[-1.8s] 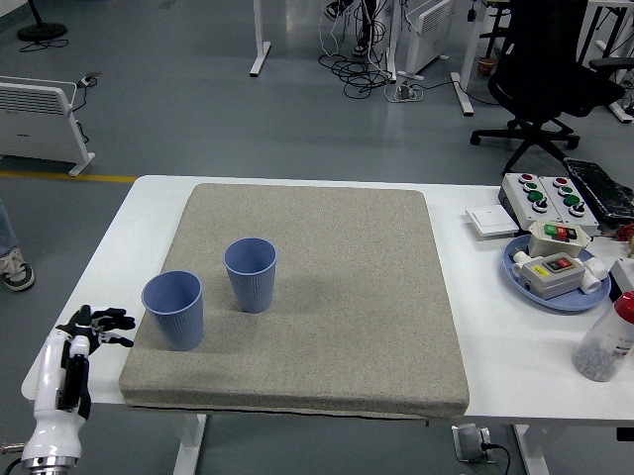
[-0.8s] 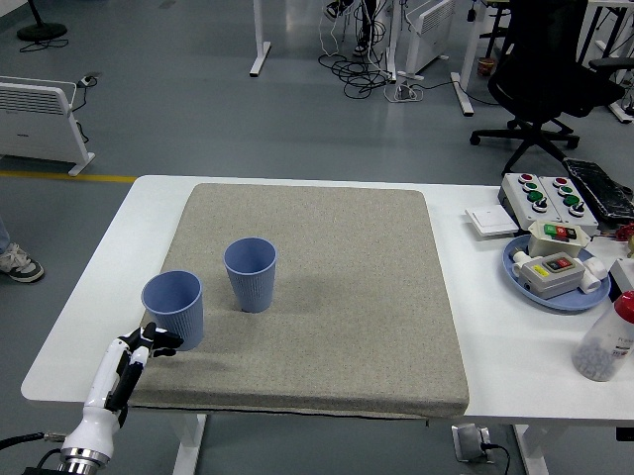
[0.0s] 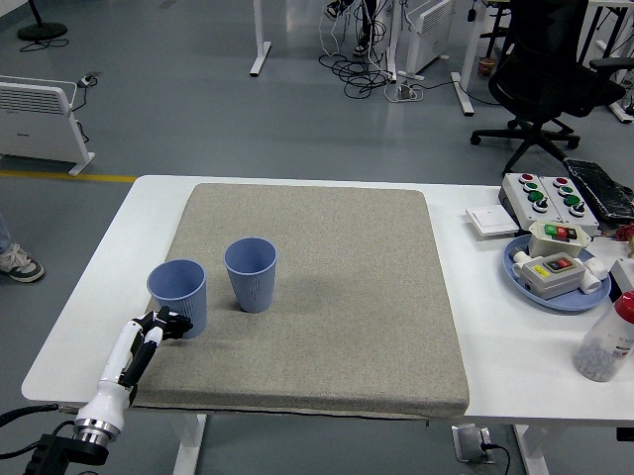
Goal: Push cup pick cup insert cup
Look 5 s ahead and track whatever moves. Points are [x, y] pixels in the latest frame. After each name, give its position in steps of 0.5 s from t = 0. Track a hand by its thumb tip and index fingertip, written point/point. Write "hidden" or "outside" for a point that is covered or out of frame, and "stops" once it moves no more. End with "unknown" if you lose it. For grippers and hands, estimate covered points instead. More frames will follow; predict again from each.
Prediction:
blue ribbed plastic cup: [178, 298] [182, 294] [185, 287] [186, 280] [186, 273] [186, 265] [186, 258] [186, 252] [187, 247] [187, 245] [186, 242]
white and black robot hand: [165, 308]/[189, 320] [175, 304]/[198, 316] [184, 299]/[206, 309] [187, 293]/[209, 301] [189, 282]/[211, 291] [189, 271]/[210, 281] [192, 263]/[212, 274] [195, 255]/[214, 267] [199, 251]/[216, 263] [197, 249]/[214, 261] [194, 245]/[211, 258]

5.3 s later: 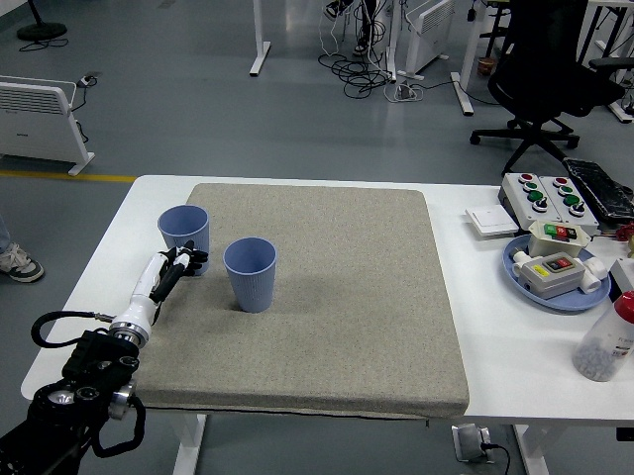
blue ribbed plastic cup: [251, 274] [251, 274] [251, 274] [251, 274] [251, 274] [251, 275] [254, 275] [241, 249] [203, 182] [181, 176] [175, 185]
white and black robot hand: [191, 242]/[207, 254] [187, 241]/[205, 252] [155, 215]/[177, 223] [249, 249]/[240, 204] [270, 289]/[268, 220] [264, 295]/[266, 231] [265, 292]/[266, 237] [254, 265]/[254, 209] [218, 199]/[214, 140] [197, 192]/[191, 136] [191, 200]/[183, 144]

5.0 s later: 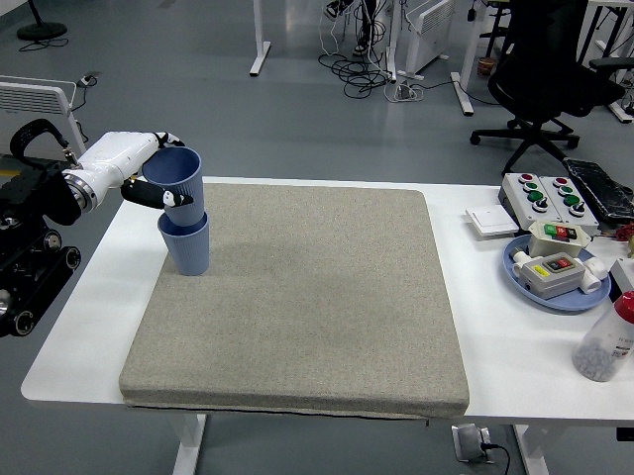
blue ribbed plastic cup: [175, 185] [171, 194] [175, 210] [183, 230] stops
white and black robot hand: [191, 200]/[183, 144] [187, 208]/[177, 155] [186, 202]/[171, 140] [182, 185]/[158, 127] [116, 141]/[98, 122] [19, 207]/[32, 195] [0, 249]/[16, 240] [0, 255]/[19, 246] [10, 251]/[41, 245] [45, 252]/[79, 247] [72, 260]/[101, 257]

